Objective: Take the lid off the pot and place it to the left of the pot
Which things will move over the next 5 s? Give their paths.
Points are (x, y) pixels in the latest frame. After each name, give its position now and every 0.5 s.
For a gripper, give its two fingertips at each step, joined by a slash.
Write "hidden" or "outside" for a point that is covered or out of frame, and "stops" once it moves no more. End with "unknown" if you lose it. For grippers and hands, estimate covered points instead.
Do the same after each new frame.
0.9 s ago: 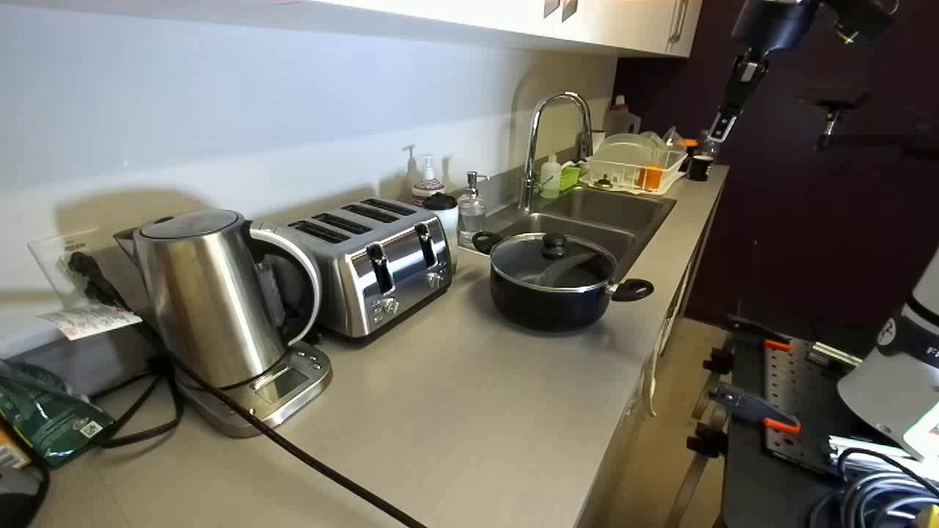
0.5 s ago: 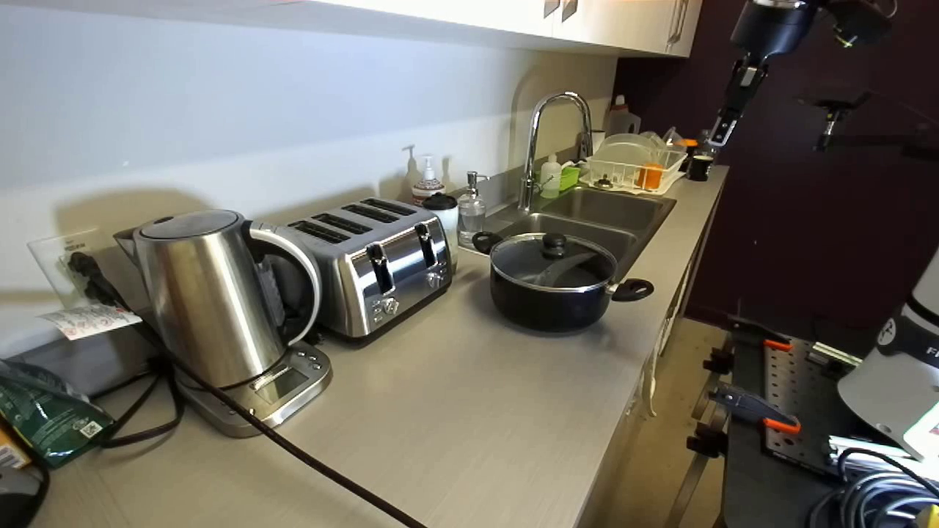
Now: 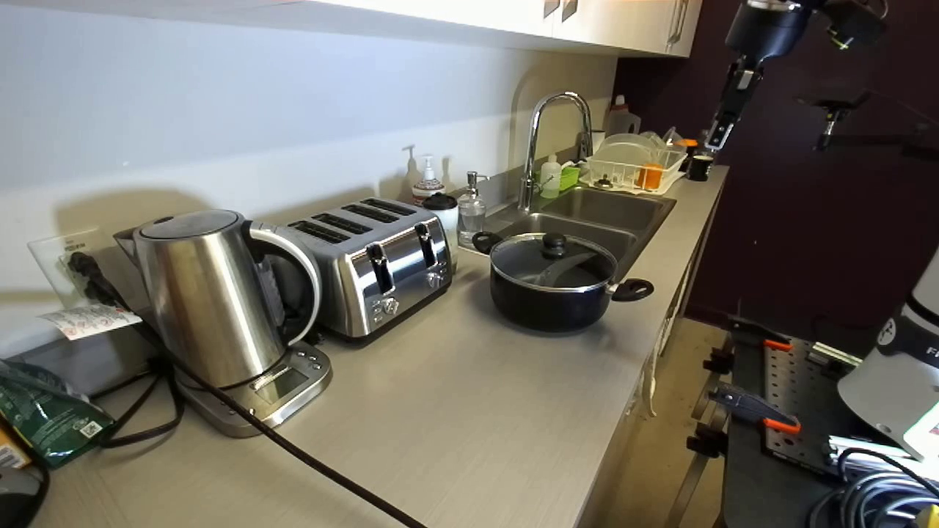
gripper: (716, 124)/(709, 146) (676, 154)/(677, 177) (637, 191)/(639, 214) (605, 208)/(607, 231) (581, 214)/(582, 236) (555, 219)/(556, 239) (546, 219)/(546, 238) (555, 225)/(556, 243) (558, 235)/(560, 252) stops

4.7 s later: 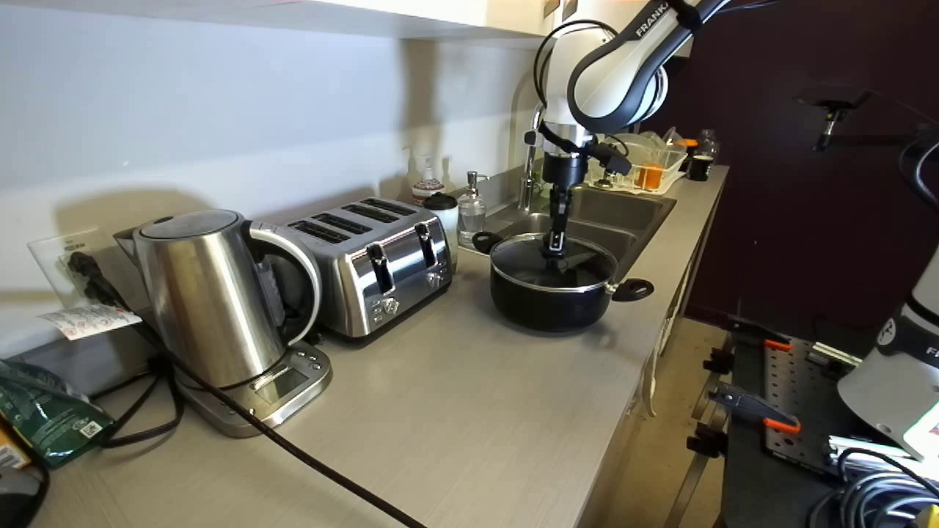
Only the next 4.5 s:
glass pot lid with black knob: (553, 260) (552, 252) (550, 243) (551, 250) (545, 271) (549, 320) (555, 360) (559, 388) (549, 393) (545, 390)
gripper: (554, 238)/(554, 249) (553, 238)/(553, 248) (550, 221)/(552, 231) (554, 219)/(559, 230) (537, 239)/(550, 253) (531, 280)/(553, 298) (544, 334)/(568, 351) (545, 358)/(569, 374) (535, 356)/(559, 371) (527, 351)/(558, 370)

